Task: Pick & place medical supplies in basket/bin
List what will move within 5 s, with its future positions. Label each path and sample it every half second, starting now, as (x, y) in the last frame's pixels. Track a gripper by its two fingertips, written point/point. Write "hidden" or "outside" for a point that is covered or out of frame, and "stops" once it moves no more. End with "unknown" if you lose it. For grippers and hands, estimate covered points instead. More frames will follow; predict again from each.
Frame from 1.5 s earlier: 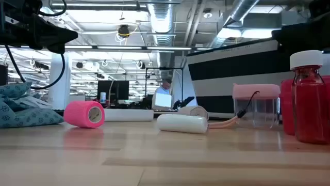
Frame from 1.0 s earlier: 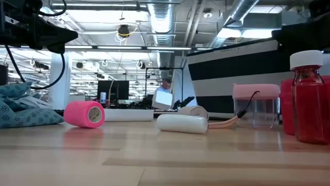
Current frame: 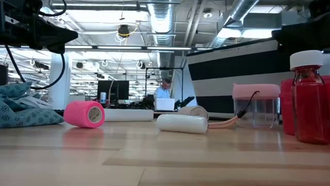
robot's left gripper: (77, 37)/(77, 37) (77, 37)/(77, 37) (77, 37)/(77, 37) (77, 37)/(77, 37) (75, 35)/(75, 35) (73, 28)/(73, 28) (59, 28)/(59, 28) (77, 26)/(69, 19) (94, 21)/(91, 18) (102, 71)/(97, 71) (90, 110)/(77, 111)
robot's right gripper: (278, 39)/(269, 41) (278, 39)/(269, 41) (278, 39)/(269, 42) (278, 39)/(269, 41) (278, 39)/(269, 41) (278, 39)/(269, 41) (278, 39)/(269, 41) (278, 39)/(269, 41) (278, 36)/(269, 40) outside/(261, 0) outside

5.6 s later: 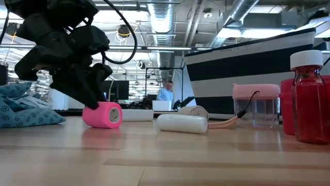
pink bandage roll: (103, 115) (126, 116) (119, 115) (120, 116) (114, 115) (121, 115) (128, 114) (128, 113) (118, 113) stops
robot's left gripper: (103, 112)/(97, 113) (144, 47)/(144, 47) (103, 65)/(93, 60) (106, 107)/(90, 111) (115, 100)/(97, 106) (122, 107)/(102, 112) (140, 111)/(125, 118) (136, 106)/(127, 114) (116, 97)/(112, 105) (109, 98)/(106, 107) (109, 105)/(108, 113)
robot's right gripper: outside outside (178, 7)/(176, 15) outside outside outside outside outside outside outside outside

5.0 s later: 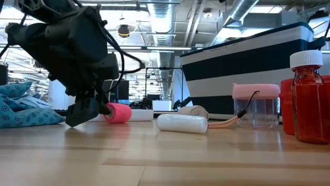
pink bandage roll: (118, 113) (125, 112) (163, 24) (205, 1) hidden hidden hidden hidden hidden hidden hidden
robot's left gripper: (109, 105)/(108, 113) (118, 108)/(118, 108) (150, 33)/(150, 33) (197, 5)/(197, 5) (212, 44)/(213, 45) (198, 37)/(202, 40) outside outside outside stops
robot's right gripper: outside outside/(181, 5) outside outside outside/(261, 7) (255, 7)/(259, 15) outside (197, 26)/(202, 37) (173, 81)/(186, 89) (203, 96)/(216, 102) (174, 124)/(186, 125)

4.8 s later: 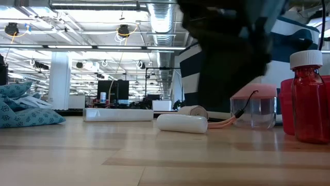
white gauze roll: (182, 123) (180, 122) (180, 122) (181, 122) (181, 121) (186, 98) (195, 58) hidden hidden hidden hidden
navy and white striped basket: (249, 71) (249, 71) (250, 71) (250, 71) (251, 71) (251, 71) (251, 71) (251, 71) (251, 71) (247, 73) (239, 76)
robot's left gripper: outside outside outside outside outside outside (121, 0)/outside (119, 2)/(120, 1) (120, 1)/(120, 0) (121, 0)/outside outside
robot's right gripper: (194, 115)/(205, 117) (161, 127)/(175, 128) (149, 108)/(158, 105) (172, 124)/(178, 118) (180, 137)/(185, 131) (181, 138)/(185, 136) (183, 84)/(184, 85) (221, 10)/(222, 11) (228, 2)/(230, 3) (252, 48)/(254, 47) (250, 58)/(252, 58)

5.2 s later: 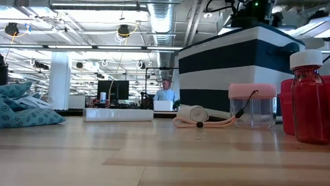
red bottle with white cap: (310, 98) (310, 98) (310, 98) (310, 98) (310, 98) (310, 98) (310, 98) (310, 98) (310, 98) (270, 100) (76, 111)
robot's left gripper: outside outside outside (112, 5)/(113, 3) (107, 24)/(106, 23) (136, 73)/(134, 71) (132, 92)/(130, 92) (140, 84)/(139, 84) (140, 84)/(138, 84) (140, 85)/(138, 84) (137, 87)/(135, 87)
robot's right gripper: (251, 60)/(254, 59) (247, 58)/(254, 56) (242, 52)/(247, 51) (229, 8)/(235, 13) outside outside (302, 31)/(311, 35) (282, 44)/(297, 47) (292, 70)/(312, 68) (302, 72)/(320, 70) outside

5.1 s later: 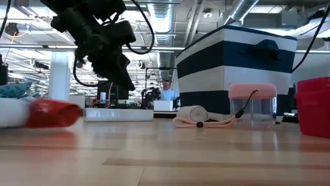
red bottle with white cap: (37, 113) (21, 120) (21, 120) (21, 120) (20, 117) (38, 117) (56, 118) (67, 118) stops
robot's left gripper: (134, 90)/(130, 90) (94, 63)/(89, 54) (31, 97)/(24, 91) outside outside (54, 116)/(47, 115) (48, 114)/(36, 118) (41, 120)/(21, 127) (59, 105)/(45, 107) (63, 106)/(58, 110) (62, 106)/(56, 110)
robot's right gripper: outside (269, 69)/(286, 66) (235, 54)/(246, 50) (226, 58)/(234, 52) (226, 58)/(234, 52) (227, 58)/(234, 52) (226, 58)/(234, 52) (220, 55)/(230, 52) (215, 52)/(227, 52) (213, 50)/(225, 51) (213, 50)/(225, 51)

